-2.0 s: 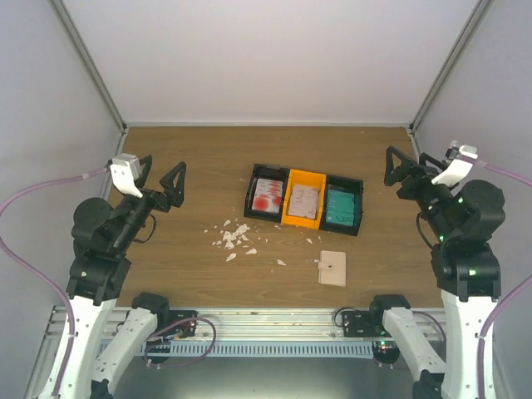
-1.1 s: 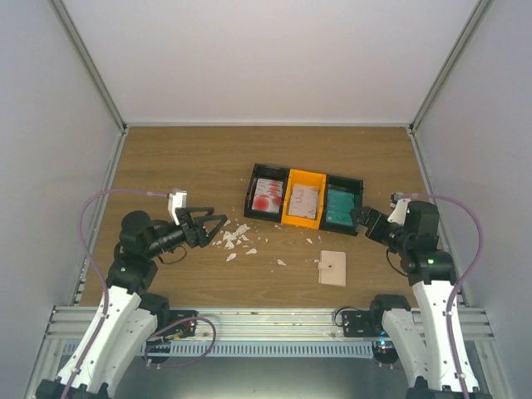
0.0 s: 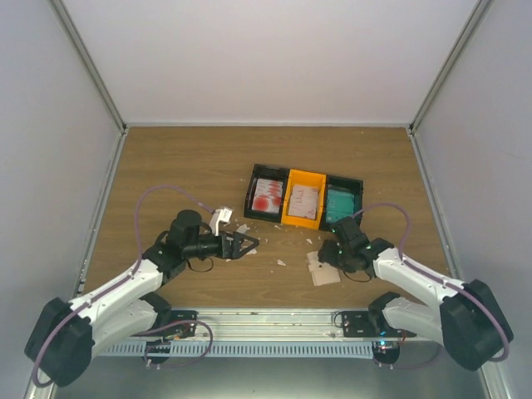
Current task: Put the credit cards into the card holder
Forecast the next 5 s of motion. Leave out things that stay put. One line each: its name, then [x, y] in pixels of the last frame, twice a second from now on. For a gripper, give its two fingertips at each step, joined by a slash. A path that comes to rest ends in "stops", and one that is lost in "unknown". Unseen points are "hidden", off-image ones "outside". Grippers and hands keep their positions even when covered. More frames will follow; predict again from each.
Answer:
beige card holder: [323, 268] [311, 273] [306, 271] [296, 268] [292, 264] [290, 265] [286, 267] [286, 258] [284, 251] stops
robot's left gripper: [243, 240]/[258, 242] [258, 255]/[275, 254] [272, 280]/[291, 279] [277, 273]/[288, 273] [275, 265]/[283, 265] [273, 259]/[280, 259] [275, 259]/[280, 259] [270, 259]/[276, 259] [265, 253]/[281, 256] [264, 255]/[281, 258] [268, 249]/[279, 251]
robot's right gripper: [319, 254]/[336, 261] [302, 253]/[318, 259] [312, 270]/[329, 275] [299, 271]/[312, 276] [295, 267]/[309, 269] [288, 256]/[301, 257] [285, 262]/[293, 265] [289, 257]/[290, 258] [286, 243]/[287, 243] [283, 246]/[284, 247] [284, 248]/[285, 249]

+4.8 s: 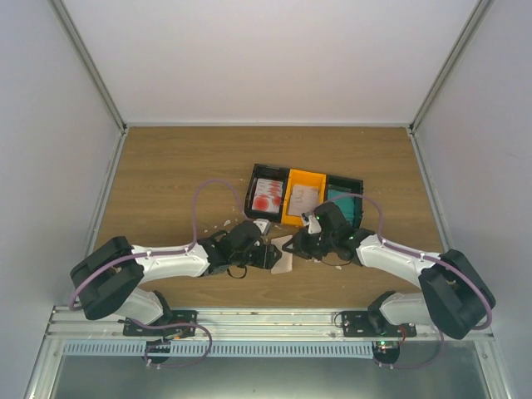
robot's left gripper: [265, 252]/[281, 255] [261, 251]/[272, 253] [270, 252]/[287, 257] [271, 252]/[282, 255] [258, 254]/[268, 256] [265, 256]/[271, 258] [268, 253]/[269, 253] [270, 250]/[272, 251] [275, 249]/[275, 249] [280, 244]/[281, 245] [269, 249]/[270, 249]
robot's right gripper: [283, 248]/[284, 249] [286, 246]/[287, 247] [286, 247]/[287, 248] [288, 250]/[289, 250] [290, 248]/[291, 249] [287, 248]/[288, 249] [284, 253]/[294, 255] [283, 247]/[303, 250] [284, 250]/[301, 252] [292, 251]/[313, 254] [294, 252]/[308, 253]

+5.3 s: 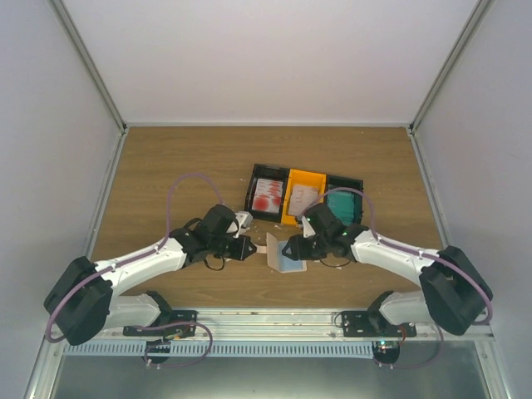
robot's left gripper: [254, 249]/[255, 249] [237, 251]/[246, 252] [255, 241]/[261, 242] [258, 256]/[263, 256] [254, 262]/[259, 262] [253, 257]/[262, 258] [259, 233]/[272, 235] [257, 223]/[271, 223] [257, 222]/[267, 222] [261, 220]/[268, 220] [261, 219]/[268, 218]
robot's right gripper: [283, 253]/[293, 253] [268, 253]/[279, 253] [269, 254]/[278, 253] [270, 253]/[280, 252] [283, 257]/[294, 256] [283, 252]/[296, 251] [289, 202]/[306, 198] [291, 192]/[303, 182] [295, 207]/[304, 198] [296, 209]/[302, 202] [296, 209]/[301, 204]

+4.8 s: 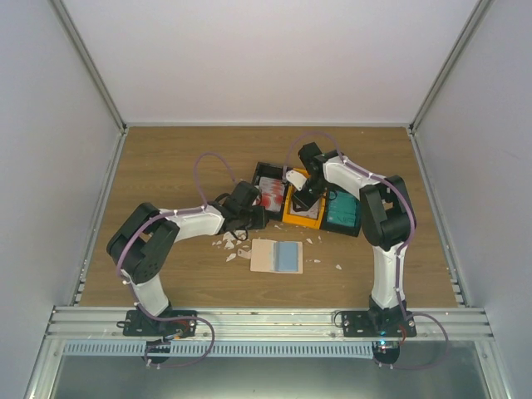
white patterned credit card: [306, 202] [307, 201] [305, 200] [306, 200] [308, 199] [314, 190] [311, 184] [308, 182] [311, 179] [307, 175] [307, 177]
robot's left gripper: [261, 220]/[268, 219] [262, 216]/[268, 216] [261, 216]/[268, 215] [263, 214]/[269, 214] [264, 209]/[275, 208] [271, 208]/[285, 206] [293, 184]/[306, 186] [301, 187]/[307, 187] stops
robot's right gripper: [295, 210]/[301, 205] [295, 209]/[299, 205] [296, 217]/[300, 213] [299, 208]/[299, 207] [303, 197]/[303, 196] [315, 183]/[315, 183] [313, 178]/[313, 178] [311, 175]/[311, 175] [316, 173]/[318, 173] [319, 181]/[321, 181] [320, 184]/[320, 184]

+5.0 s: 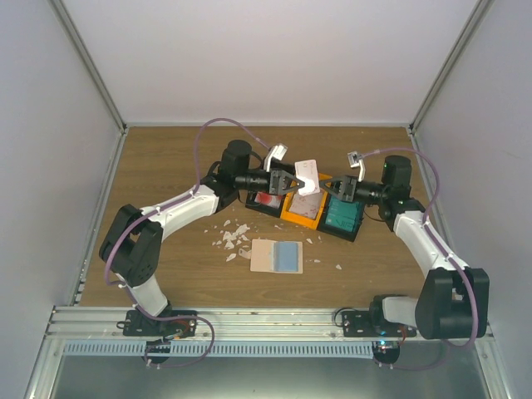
white patterned credit card: [307, 177] [306, 179] [309, 172] [324, 178] [330, 185] [317, 186] [301, 190] [292, 199] [276, 218] [265, 245] [267, 254]
white patterned credit card: hidden hidden [309, 173] [310, 186] [308, 198] stops
robot's left gripper: [304, 185]/[304, 185] [302, 187]/[302, 187] [306, 180]/[306, 180] [305, 194]/[306, 193] [300, 195]/[303, 194] [296, 196]/[307, 196] [285, 198]/[296, 199] [290, 204]/[290, 205] [276, 219]/[276, 219] [262, 254]/[262, 254] [266, 260]/[267, 260]
robot's right gripper: [320, 184]/[321, 184] [317, 186]/[318, 185] [314, 180]/[314, 180] [327, 185]/[327, 185] [334, 192]/[334, 192] [328, 193]/[328, 193] [305, 196]/[305, 196] [295, 207]/[295, 207] [297, 207]/[304, 209] [293, 248]/[305, 248] [292, 264]/[304, 262]

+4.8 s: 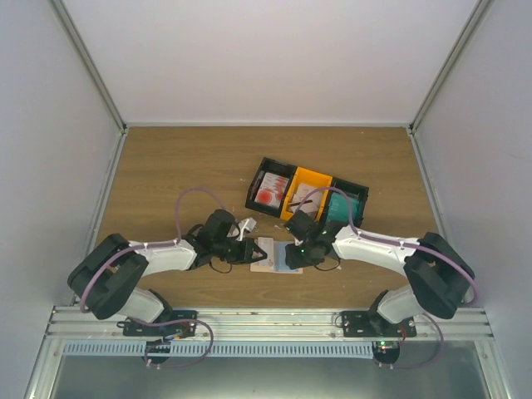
beige card holder: [276, 256] [275, 257] [274, 258] [274, 258] [274, 258] [274, 258] [274, 258] [270, 258] [268, 259] stops
robot's left gripper: [266, 256]/[266, 256] [270, 262]/[270, 262] [270, 261]/[271, 261] [268, 260]/[268, 260] [271, 263]/[271, 263] [274, 261]/[275, 261] [273, 260]/[274, 260] [270, 259]/[271, 259] [269, 264]/[270, 263] [269, 265]/[271, 263] [265, 268]/[275, 264]

